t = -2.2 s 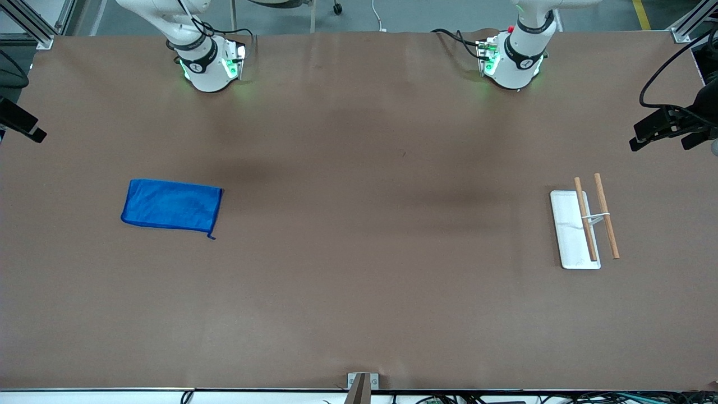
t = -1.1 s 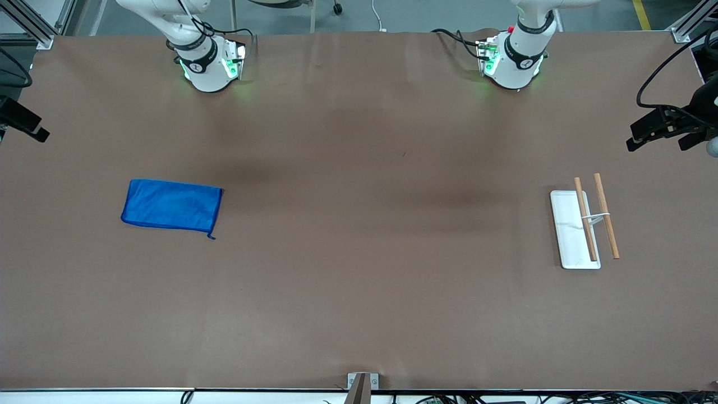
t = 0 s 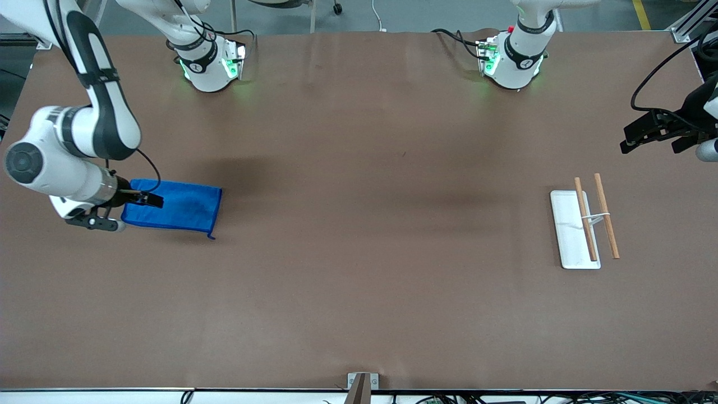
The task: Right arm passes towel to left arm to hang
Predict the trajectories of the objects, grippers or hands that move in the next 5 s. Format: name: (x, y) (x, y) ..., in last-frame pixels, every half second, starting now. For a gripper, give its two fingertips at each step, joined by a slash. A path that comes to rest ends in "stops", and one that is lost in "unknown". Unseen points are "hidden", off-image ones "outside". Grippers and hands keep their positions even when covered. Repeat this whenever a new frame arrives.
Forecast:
blue towel: (172, 205) (172, 205) (174, 205) (175, 205) (174, 206) (172, 210) (237, 207) (311, 185) (368, 163) (414, 142) (425, 134)
robot's left gripper: (624, 149)/(671, 149) (625, 150)/(671, 148) (622, 150)/(668, 147) (624, 149)/(670, 146) (622, 148)/(668, 146) (609, 146)/(651, 147) (586, 139)/(621, 143) (526, 129)/(552, 140) (489, 128)/(505, 141) (460, 135)/(467, 146) (433, 150)/(436, 159)
robot's right gripper: (129, 200)/(160, 205) (149, 211)/(177, 213) (146, 209)/(174, 210) (158, 204)/(172, 205) (164, 204)/(166, 204) (156, 205)/(159, 205) (224, 201)/(226, 201) (303, 178)/(305, 177) (368, 157)/(369, 156) (412, 134)/(414, 133) (430, 123)/(431, 122)

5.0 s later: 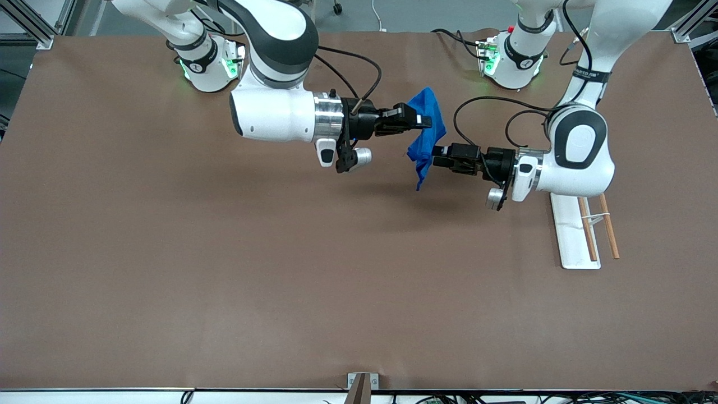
blue towel: (426, 134) (432, 131) (434, 133) (436, 136) (458, 155) (498, 186) (555, 205) (601, 212) (600, 214) (582, 214) (582, 214)
robot's left gripper: (432, 150)/(435, 160) (438, 147)/(438, 158) (437, 149)/(437, 151) (444, 152)/(444, 153) (459, 157)/(459, 157) (513, 179)/(514, 180) (583, 193)/(584, 193) (645, 193)/(645, 193) (663, 206)/(663, 206) (667, 214)/(687, 214) (652, 208)/(690, 207)
robot's right gripper: (431, 122)/(432, 121) (434, 120)/(435, 119) (434, 120)/(435, 119) (434, 120)/(436, 119) (404, 143)/(420, 134) (306, 189)/(339, 184) (206, 223)/(240, 230) (85, 213)/(122, 222) (22, 161)/(63, 169) outside/(38, 140) outside/(41, 141)

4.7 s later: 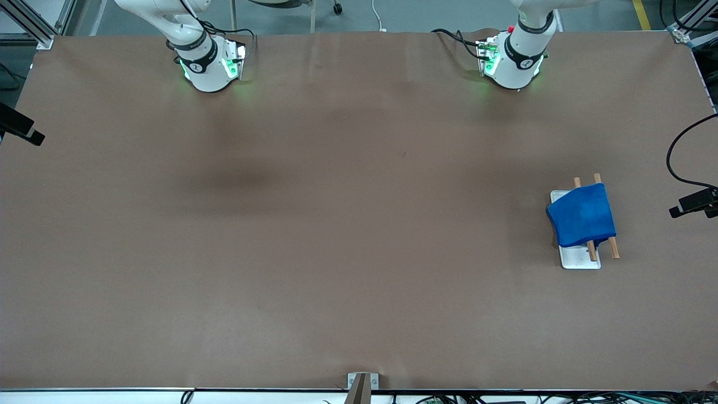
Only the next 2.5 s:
robot's left gripper: (673, 214)/(704, 214) (626, 192)/(669, 194) (635, 149)/(688, 153) (636, 133)/(689, 135) (623, 135)/(674, 137) (616, 131)/(664, 133)

